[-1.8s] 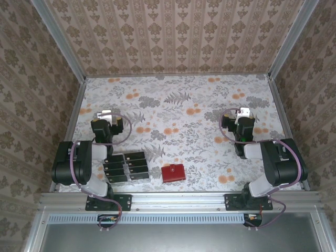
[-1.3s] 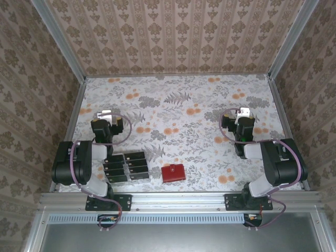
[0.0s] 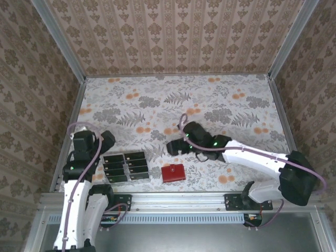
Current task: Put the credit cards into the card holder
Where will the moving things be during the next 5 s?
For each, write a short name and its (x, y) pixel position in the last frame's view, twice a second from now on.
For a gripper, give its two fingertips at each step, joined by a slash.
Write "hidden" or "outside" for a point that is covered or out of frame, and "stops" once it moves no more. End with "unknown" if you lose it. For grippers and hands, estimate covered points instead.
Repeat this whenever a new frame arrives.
clear rack of black cards: (126, 167) (126, 167) (126, 167) (130, 160) (139, 150) (150, 141) (154, 137) (157, 134) (160, 132) (165, 129) (180, 122)
robot's left gripper: (91, 147)/(108, 135) (100, 159)/(114, 146) (103, 158)/(116, 145) (107, 154)/(120, 142) (117, 144)/(131, 134) (134, 129)/(148, 121) (139, 117)/(155, 111) (123, 126)/(139, 117) (134, 137)/(149, 130) (142, 130)/(157, 123) (159, 118)/(173, 112)
robot's right gripper: (169, 146)/(184, 141) (151, 167)/(166, 158) (147, 166)/(162, 157) (151, 156)/(167, 149) (159, 145)/(175, 140) (171, 131)/(187, 130) (175, 128)/(192, 127) (177, 123)/(194, 122) (188, 125)/(205, 126) (199, 125)/(216, 127) (205, 129)/(222, 131)

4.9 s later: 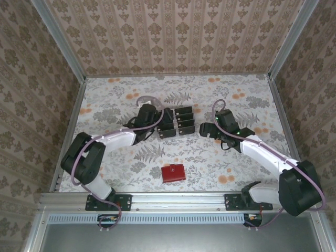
clear rack of black cards: (176, 123) (186, 120) stops
red card holder wallet: (173, 173) (173, 173) (173, 173) (173, 173) hidden hidden (177, 166) stops
robot's left gripper: (154, 119)/(169, 113) (165, 115)/(180, 109) (146, 117)/(161, 111) (135, 132)/(151, 126) (128, 135)/(144, 128) (125, 137)/(140, 129) (124, 138)/(139, 130) (124, 140)/(139, 131) stops
robot's right gripper: (204, 128)/(221, 131) (205, 130)/(223, 133) (194, 153)/(211, 153) (182, 175)/(199, 170) (172, 183)/(188, 172) (170, 179)/(186, 168) (166, 162)/(182, 155) (177, 162)/(186, 155) (177, 167)/(185, 160) (177, 165)/(183, 159) (180, 163)/(183, 159)

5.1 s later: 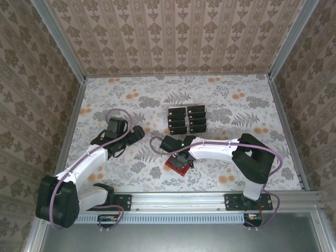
red card holder wallet: (178, 164) (176, 159) (174, 155) (172, 154) (171, 152) (171, 152) (172, 154) (173, 154) (173, 155) (179, 153) (183, 151)
robot's left gripper: (126, 141)/(141, 133) (128, 141)/(143, 133) (142, 143)/(156, 135) (151, 143)/(163, 136) (162, 143)/(169, 139) (164, 139)/(165, 139) (159, 140)/(166, 137) (155, 143)/(165, 139) (158, 143)/(168, 139) (155, 144)/(166, 141) (152, 146)/(164, 143)
robot's right gripper: (180, 162)/(183, 159) (181, 158)/(181, 158) (177, 153)/(177, 153) (176, 152)/(176, 152) (175, 151)/(175, 151) (187, 149)/(187, 149) (182, 149)/(182, 149) (178, 146)/(178, 146) (178, 144)/(178, 144) (196, 149)/(196, 149) (203, 150)/(209, 151)

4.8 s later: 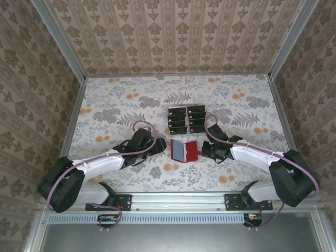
red card holder wallet: (184, 151) (180, 152) (176, 152) (174, 152) (174, 152) (175, 152) (178, 152) (174, 152) (167, 149) (169, 150) (184, 149)
robot's left gripper: (152, 147)/(164, 144) (153, 146)/(165, 143) (146, 146)/(158, 143) (140, 146)/(153, 142) (130, 143)/(141, 137) (128, 144)/(139, 138) (129, 144)/(140, 138) (130, 144)/(141, 139) (134, 146)/(144, 141) (137, 148)/(147, 142) (140, 147)/(152, 142)
robot's right gripper: (204, 153)/(206, 153) (200, 147)/(204, 147) (170, 148)/(172, 148) (172, 150)/(179, 150) (160, 151)/(176, 149) (166, 153)/(180, 149) (176, 153)/(177, 153) (170, 148)/(170, 148) (166, 144)/(166, 144) (175, 149)/(175, 149) (192, 149)/(192, 149)

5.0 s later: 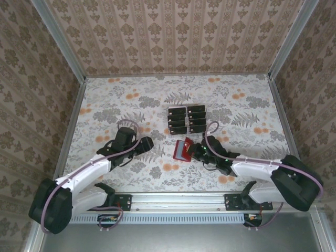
red card holder wallet: (183, 150) (192, 147) (181, 133) (172, 120) (163, 115) (161, 116) (160, 115) (158, 113) (158, 113) (163, 120) (166, 133)
robot's left gripper: (139, 147)/(151, 142) (147, 146)/(159, 143) (155, 136)/(165, 131) (155, 130)/(161, 121) (158, 123)/(157, 112) (158, 117)/(156, 111) (158, 122)/(155, 113) (158, 123)/(155, 113) (156, 117)/(153, 112) (155, 116)/(155, 116) (156, 130)/(157, 130)
robot's right gripper: (188, 149)/(188, 149) (196, 145)/(196, 145) (185, 130)/(185, 130) (174, 118)/(174, 118) (164, 110)/(164, 110) (163, 111)/(163, 111) (164, 110)/(164, 110) (161, 108)/(161, 108) (161, 108)/(161, 108) (170, 116)/(174, 119) (199, 135)/(207, 140)

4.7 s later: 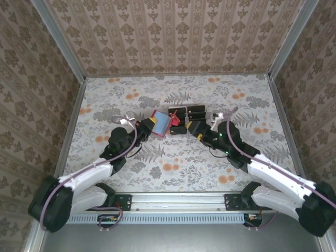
red card holder wallet: (165, 122) (168, 143) (170, 155) (169, 155) (169, 155) (168, 154) (167, 153) stops
robot's left gripper: (155, 120)/(156, 119) (158, 139)/(159, 139) (160, 147)/(161, 147) (158, 146)/(159, 146) (155, 146)/(162, 146) (150, 148)/(163, 148) (161, 143)/(171, 141) (162, 138)/(172, 136) (156, 139)/(169, 138) (159, 141)/(173, 141) (156, 143)/(169, 143)
robot's right gripper: (187, 125)/(193, 130) (199, 140)/(208, 145) (186, 149)/(193, 150) (174, 153)/(177, 154) (174, 156)/(175, 156) (175, 156)/(176, 156) (174, 155)/(174, 155) stops

